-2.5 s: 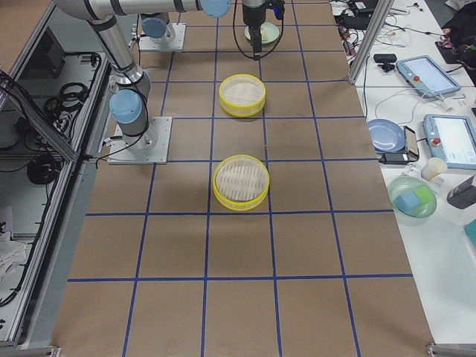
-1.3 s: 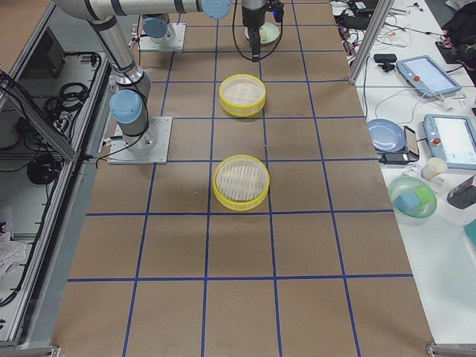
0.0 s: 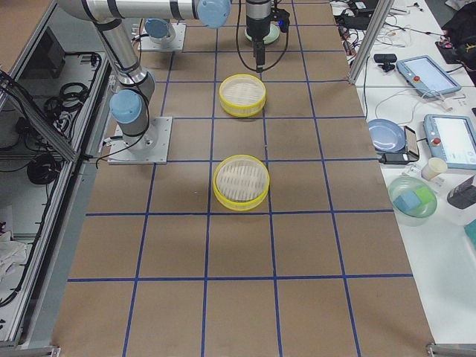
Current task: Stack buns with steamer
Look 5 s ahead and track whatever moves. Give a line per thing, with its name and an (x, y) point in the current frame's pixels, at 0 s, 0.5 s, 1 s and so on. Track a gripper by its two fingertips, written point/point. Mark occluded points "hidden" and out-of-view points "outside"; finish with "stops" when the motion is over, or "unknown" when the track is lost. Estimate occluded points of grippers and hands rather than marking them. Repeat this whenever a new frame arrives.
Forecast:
yellow steamer basket: (241, 182) (241, 182) (241, 182) (241, 182) (241, 182) (242, 177) (247, 152) (246, 123) (246, 93) (248, 81) (248, 81)
white bun: hidden hidden (264, 36) (264, 36) (264, 36) (256, 50) (245, 65) hidden hidden hidden hidden
left gripper: (260, 72)/(260, 68) (259, 124)/(260, 120) (258, 176)/(260, 171) (255, 197)/(256, 191) (252, 208)/(252, 202) (253, 203)/(253, 200) (256, 176)/(256, 172) (251, 144)/(252, 141) (247, 113)/(247, 110) (247, 98)/(248, 95) (248, 97)/(248, 94)
right gripper: outside outside (261, 39)/(262, 34) (263, 38)/(263, 33) (264, 36)/(265, 32) (256, 49)/(256, 46) (244, 68)/(244, 64) (243, 75)/(243, 71) (241, 82)/(241, 79) (245, 63)/(245, 59) (249, 50)/(249, 46)

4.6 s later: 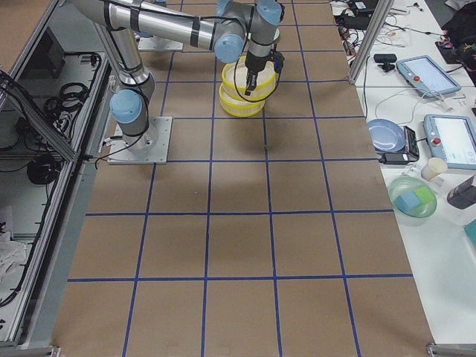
yellow steamer basket: (249, 79) (247, 82) (245, 86) (243, 89) (242, 87) stops
left gripper: (248, 95)/(248, 92) (248, 98)/(248, 95) (248, 101)/(248, 98) (248, 104)/(248, 101) (247, 103)/(248, 100) (252, 99)/(252, 95) (257, 84)/(257, 79) (257, 68)/(257, 64) (257, 55)/(257, 51) stops
right gripper: (246, 57)/(246, 54) (250, 48)/(250, 44) (253, 38)/(253, 35) (256, 29)/(257, 25) (256, 28)/(257, 25) (256, 28)/(257, 25) (255, 28)/(256, 24) (255, 27)/(255, 24) (253, 29)/(253, 26) (245, 48)/(245, 45) (237, 67)/(238, 63)

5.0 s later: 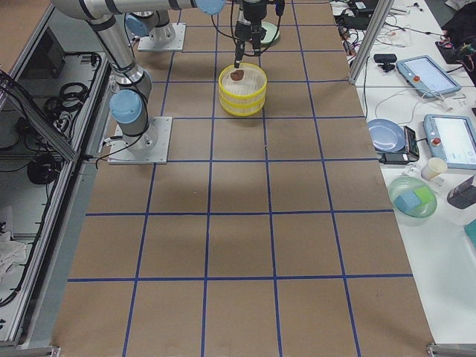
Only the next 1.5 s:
brown bun: (237, 74) (240, 76) (243, 78) (245, 80)

